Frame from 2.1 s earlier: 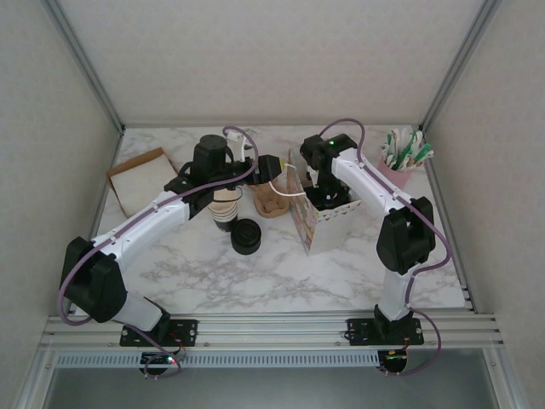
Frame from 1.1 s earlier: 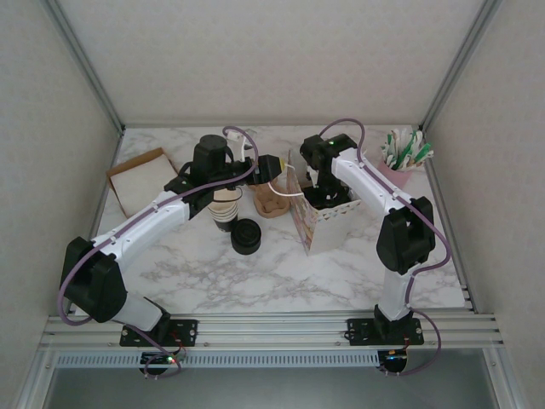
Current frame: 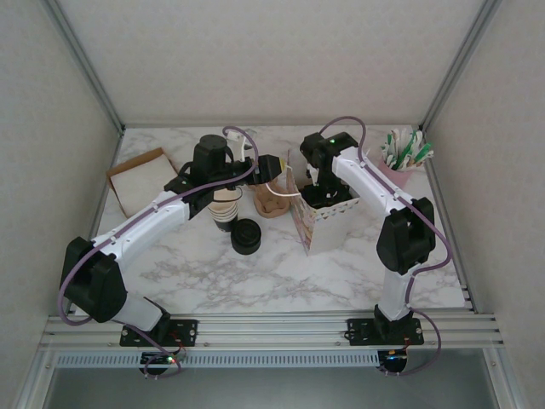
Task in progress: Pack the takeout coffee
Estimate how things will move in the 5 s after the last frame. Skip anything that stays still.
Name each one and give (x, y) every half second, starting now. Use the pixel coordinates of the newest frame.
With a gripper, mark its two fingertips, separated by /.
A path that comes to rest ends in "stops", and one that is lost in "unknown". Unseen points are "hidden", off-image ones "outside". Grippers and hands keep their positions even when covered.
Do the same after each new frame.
robot's left gripper: (269, 166)/(283, 164) (269, 166)/(283, 164) (269, 166)/(283, 164) (269, 166)/(284, 164) (270, 166)/(284, 164) (270, 166)/(284, 164) (272, 166)/(286, 164) (272, 166)/(286, 164) (271, 165)/(286, 163) (269, 161)/(285, 159) (260, 151)/(277, 151)
robot's right gripper: (309, 215)/(336, 210) (309, 213)/(339, 207) (309, 211)/(339, 205) (309, 209)/(340, 202) (310, 206)/(342, 200) (312, 203)/(343, 197) (317, 198)/(346, 192) (321, 195)/(345, 191) (325, 191)/(344, 188) (325, 186)/(345, 183) (328, 177)/(349, 175)

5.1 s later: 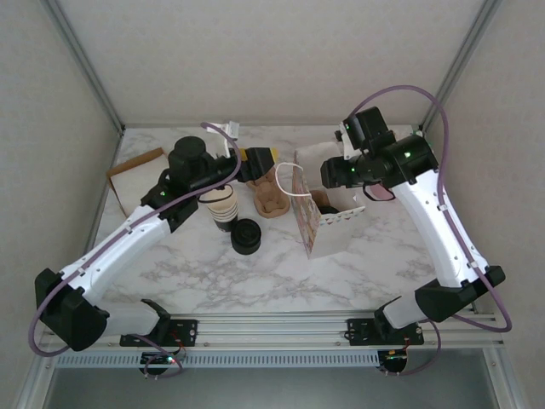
robot's left gripper: (258, 151)/(275, 151) (244, 150)/(264, 153) (226, 165)/(246, 170) (233, 171)/(254, 173) (254, 141)/(276, 141) (260, 124)/(282, 121) (261, 131)/(282, 127) (260, 133)/(281, 130) stops
robot's right gripper: (329, 177)/(350, 175) (331, 173)/(360, 170) (346, 194)/(382, 191) (362, 209)/(399, 211) (374, 178)/(413, 185) (395, 159)/(409, 164) (391, 157)/(400, 160) (387, 158)/(395, 161) stops

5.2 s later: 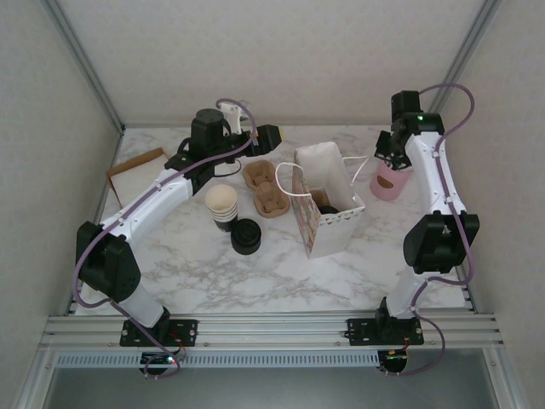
white wrapped straw: (392, 159) (393, 158) (397, 153) (392, 150) (386, 147) (381, 142) (379, 136) (368, 133) (332, 141) (314, 165) hidden
robot's left gripper: (259, 136)/(280, 133) (259, 135)/(280, 132) (257, 134)/(278, 132) (253, 138)/(273, 135) (248, 142)/(269, 139) (246, 144)/(268, 140) (245, 144)/(267, 140) (245, 145)/(267, 141) (232, 144)/(256, 138) (201, 145)/(225, 135) (175, 148)/(200, 134)
robot's right gripper: (389, 157)/(391, 158) (398, 154)/(399, 154) (417, 143)/(418, 143) (429, 137)/(431, 138) (416, 132)/(418, 133) (405, 112)/(406, 113) (407, 104)/(409, 104) (402, 103)/(402, 103) (355, 104)/(356, 104) (324, 135)/(325, 135) (318, 143)/(328, 145)

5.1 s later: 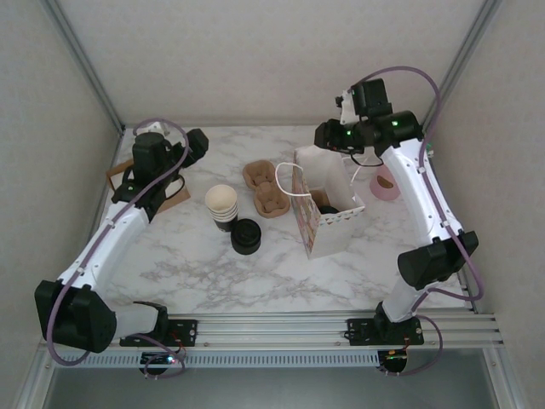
robot's left gripper: (174, 150)/(199, 135) (150, 155)/(175, 136) (131, 174)/(149, 161) (137, 182)/(151, 173) (142, 185)/(158, 176) (145, 186)/(161, 179) (154, 190)/(169, 183) (156, 189)/(165, 184) (158, 188)/(163, 185) (157, 183)/(161, 181) (154, 177)/(157, 176)
robot's right gripper: (318, 141)/(330, 143) (329, 149)/(361, 151) (315, 168)/(343, 165) (277, 184)/(302, 170) (245, 191)/(271, 174) stops

